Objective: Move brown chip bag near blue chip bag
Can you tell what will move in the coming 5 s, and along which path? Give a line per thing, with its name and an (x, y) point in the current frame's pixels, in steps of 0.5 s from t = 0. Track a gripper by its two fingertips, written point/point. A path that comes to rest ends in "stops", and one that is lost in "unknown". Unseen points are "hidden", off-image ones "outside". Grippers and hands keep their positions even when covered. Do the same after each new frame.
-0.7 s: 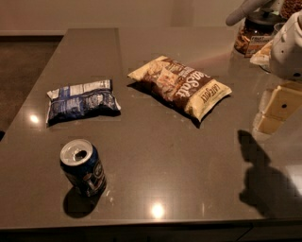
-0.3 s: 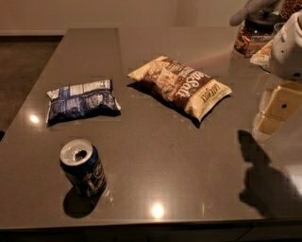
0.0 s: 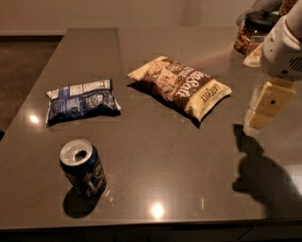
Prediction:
brown chip bag: (180, 86) (180, 86) (180, 86) (180, 86) (180, 86) (180, 86) (178, 84) (175, 80) (164, 75) (149, 68) (140, 74)
robot gripper: (250, 133)/(245, 62) (231, 125)/(234, 67) (211, 119)/(225, 69) (195, 114)/(216, 69) (186, 109)/(203, 71) (185, 104)/(195, 76) (187, 94)/(191, 80) (187, 83)/(188, 78) (178, 69)/(180, 65) (165, 56)/(167, 52) (154, 54)/(156, 50)

